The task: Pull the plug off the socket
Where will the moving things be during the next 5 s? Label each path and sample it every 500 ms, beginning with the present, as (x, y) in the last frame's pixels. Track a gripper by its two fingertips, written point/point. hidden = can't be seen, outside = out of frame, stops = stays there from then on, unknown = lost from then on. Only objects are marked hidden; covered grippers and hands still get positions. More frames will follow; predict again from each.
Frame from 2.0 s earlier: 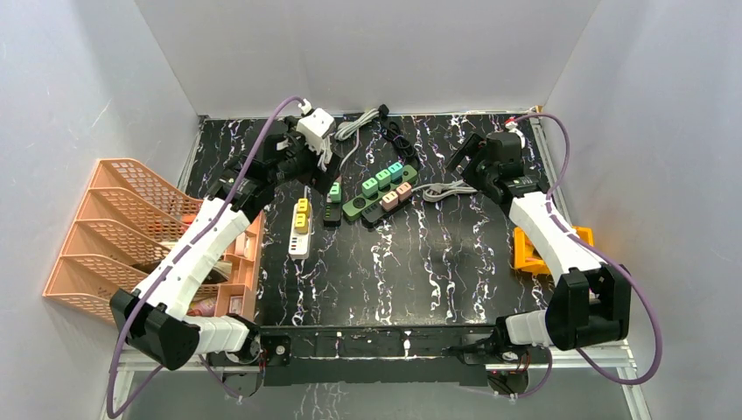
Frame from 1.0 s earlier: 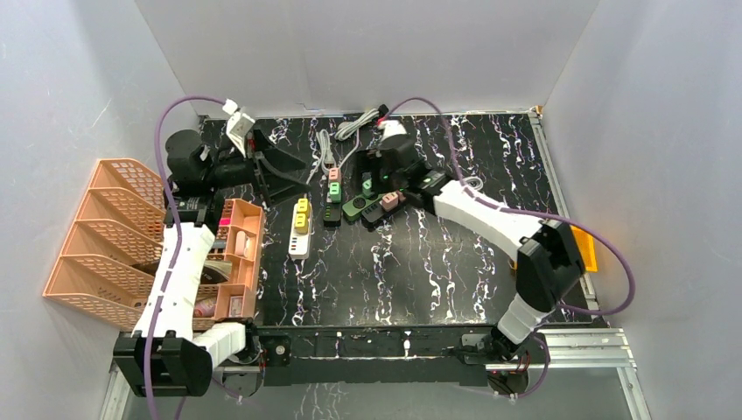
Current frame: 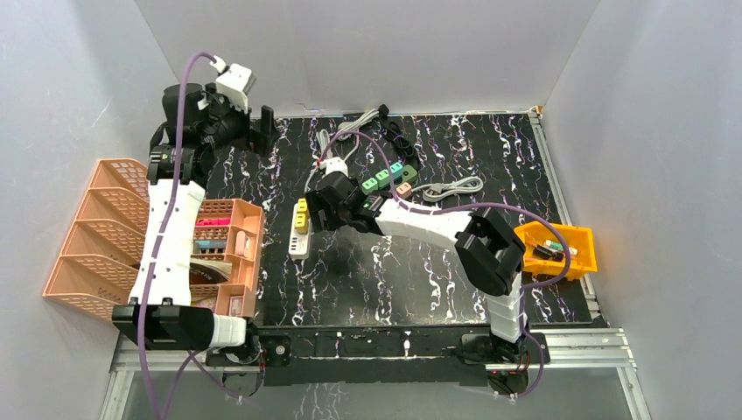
white power strip: (300, 231) (300, 231) (301, 231) (306, 228) (324, 218) (322, 205) (316, 213) (306, 226) (308, 246) stops
yellow plug: (301, 222) (301, 222) (301, 222) hidden (330, 204) (332, 189) (325, 189) (297, 147) (286, 169) (286, 173) (284, 204)
yellow plug: (303, 207) (303, 207) hidden hidden (325, 192) (325, 178) (321, 185) (312, 202) (317, 223) stops
robot's left gripper: (246, 116)/(279, 132) (230, 106)/(253, 112) (202, 154)/(229, 137) (242, 186)/(267, 172) (286, 206)/(309, 192) (319, 226)/(338, 212) (322, 228)/(327, 224) (318, 244)/(323, 239) (319, 262)/(324, 258) stops
robot's right gripper: (314, 221)/(344, 211) (309, 223)/(339, 214) (290, 228)/(318, 220) (305, 224)/(314, 222) (330, 200)/(339, 199) (323, 197)/(331, 196) (313, 194)/(320, 193) (281, 148)/(288, 147) (280, 172)/(286, 173) (272, 169)/(287, 171) (299, 136)/(318, 136)

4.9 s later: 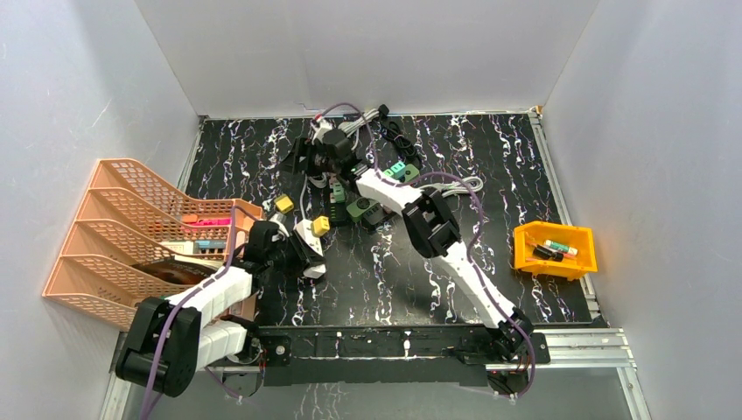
white power strip: (310, 248) (311, 234) (311, 225) (312, 222) (312, 221) (312, 217) (307, 209) (282, 181) (259, 154) (255, 160) (251, 167)
yellow plug: (320, 225) (321, 210) (320, 201) (320, 197) (321, 198) (321, 191) (331, 171) (346, 175) (343, 200) (317, 211) (290, 223)
robot's left gripper: (320, 265)/(325, 261) (320, 249)/(325, 245) (322, 238)/(327, 235) (321, 237)/(327, 233) (321, 236)/(327, 233) (320, 235)/(325, 231) (319, 230)/(325, 227) (306, 211)/(313, 209) (268, 170)/(273, 166) (259, 175)/(264, 171) (242, 171)/(262, 156)
robot's right gripper: (277, 165)/(295, 166) (318, 122)/(340, 121) (332, 204)/(352, 206) (329, 203)/(347, 206) (312, 198)/(328, 200) (312, 199)/(319, 200) (319, 189)/(327, 189) (340, 168)/(346, 170) (347, 201)/(352, 203) (301, 226)/(308, 227) (285, 228)/(292, 229)

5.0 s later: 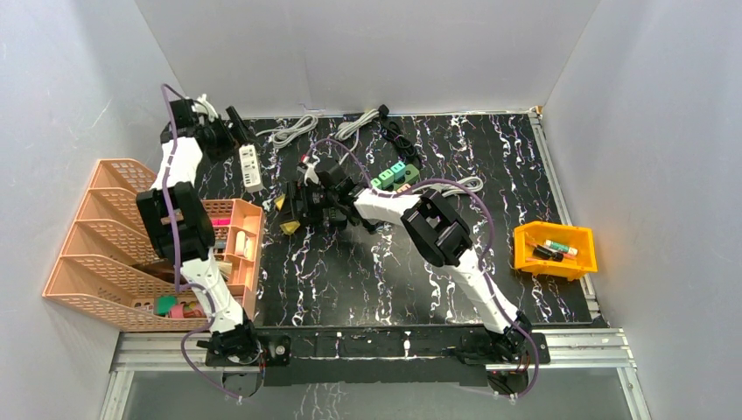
robot's left gripper: (237, 151)/(258, 139) (248, 103)/(265, 109) (261, 100)/(278, 115) (284, 110)/(302, 128) (283, 111)/(302, 131) (293, 136)/(312, 155) (297, 135)/(315, 156) (303, 143)/(320, 163) (305, 149)/(323, 168) (298, 151)/(321, 166) (285, 170)/(312, 178)
robot's right gripper: (275, 222)/(294, 223) (302, 244)/(316, 225) (299, 230)/(311, 206) (302, 228)/(313, 205) (303, 219)/(315, 196) (302, 238)/(314, 216) (300, 237)/(313, 217) (307, 244)/(321, 225) (314, 250)/(329, 231) (326, 233)/(348, 215) (359, 163)/(392, 152)

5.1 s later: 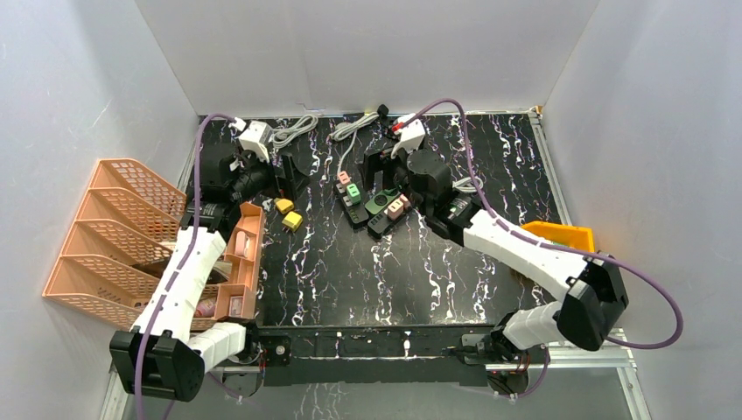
green plug: (352, 191) (352, 191) (352, 191) hidden hidden hidden hidden (364, 186) (367, 172) (389, 175) (370, 253)
pink plug: (343, 179) (343, 179) (343, 179) (343, 180) (345, 181) (350, 180) (352, 178) (357, 174) (357, 176) (359, 168) (357, 166)
robot's left gripper: (285, 169)/(312, 178) (282, 168)/(309, 169) (280, 174)/(308, 172) (286, 179)/(314, 178) (301, 192)/(328, 189) (323, 214)/(348, 211) (342, 214)/(364, 210) (361, 217)/(365, 216) (355, 217)/(361, 216) (352, 207)/(359, 207) (347, 207)/(353, 207)
robot's right gripper: (359, 163)/(392, 152) (373, 173)/(402, 164) (348, 190)/(371, 178) (348, 203)/(366, 194) (349, 197)/(357, 193) (357, 200)/(365, 198) (354, 196)/(362, 194) (357, 193)/(365, 191) (363, 178)/(370, 176) (382, 195)/(389, 193) (358, 258)/(364, 258)

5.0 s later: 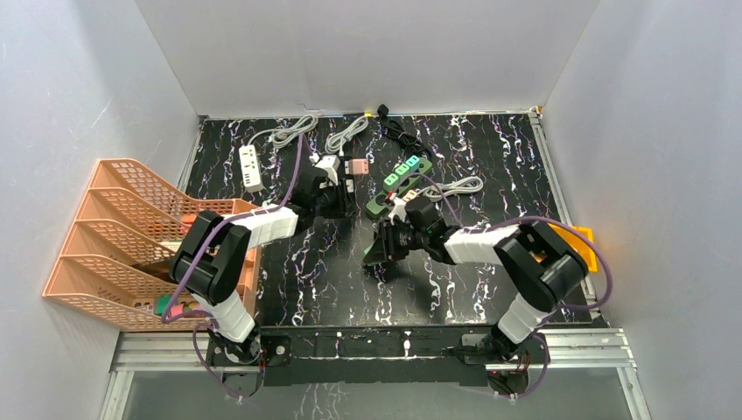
black power strip: (345, 190) (343, 190) (340, 191) (342, 194) (343, 194) (346, 191) (350, 185) (323, 168) (320, 155) (315, 152) (311, 157)
green plug: (371, 253) (351, 251) (351, 242) stops
pink plug: (357, 166) (354, 168) (351, 168) (353, 171) (354, 170) (359, 167) (368, 165) (383, 173) (411, 228) (422, 261) (425, 262)
robot's left gripper: (348, 207)/(355, 207) (342, 209)/(349, 209) (340, 208)/(346, 208) (342, 211)/(349, 211) (345, 209)/(351, 209) (344, 210)/(350, 210) (353, 202)/(359, 202) (323, 184)/(330, 183) (321, 167)/(327, 167) (309, 167)/(328, 164) (291, 169)/(317, 164)
robot's right gripper: (366, 259)/(371, 258) (337, 252)/(348, 254) (353, 216)/(378, 218) (361, 182)/(382, 185) (348, 172)/(366, 170) (346, 165)/(352, 163) (366, 158)/(370, 157) (385, 170)/(392, 166) (416, 242)/(422, 244) (415, 254)/(420, 257) (420, 234)/(439, 239)

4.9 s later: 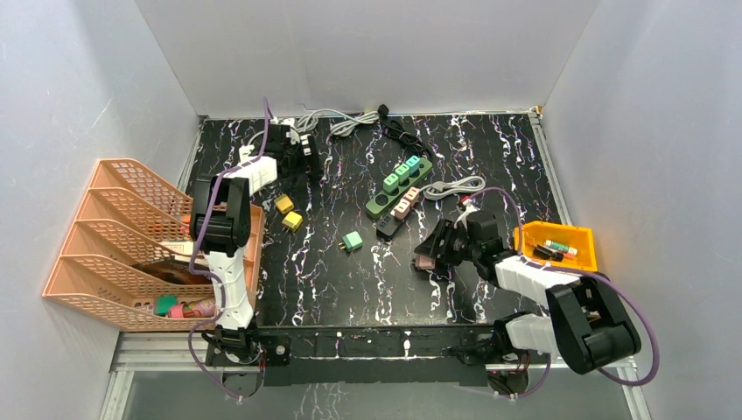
black power strip: (398, 216) (398, 216) (398, 216) (398, 216) (403, 217) (387, 198) (380, 189) (380, 182) (380, 177) (370, 177) (366, 178)
pink plug: (412, 195) (412, 195) (412, 195) (410, 197) (414, 197) (403, 180) (398, 171) (400, 167) (399, 163) (415, 161) (423, 220)
pink plug: (401, 209) (401, 209) (401, 209) (401, 209) (410, 210) (395, 191) (390, 182) (391, 179) (392, 178) (382, 176) (376, 176)
green power strip with green plugs: (399, 188) (399, 188) (399, 188) (398, 188) (394, 185) (386, 166) (382, 151) stops
robot's left gripper: (296, 171)/(321, 166) (286, 160)/(313, 155) (285, 165)/(312, 159) (287, 165)/(313, 160) (288, 167)/(315, 162) (290, 164)/(317, 160) (323, 172)/(347, 170) (360, 188)/(381, 189) (377, 186)/(382, 186) (362, 183)/(368, 183) (360, 183)/(366, 184)
robot's right gripper: (416, 249)/(430, 254) (426, 195)/(452, 203) (408, 185)/(433, 193) (400, 193)/(422, 200) (406, 195)/(415, 198) (395, 175)/(402, 179) (386, 165)/(393, 169) (389, 158)/(395, 162) (391, 155)/(398, 159) (411, 157)/(420, 159) (416, 231)/(424, 233)

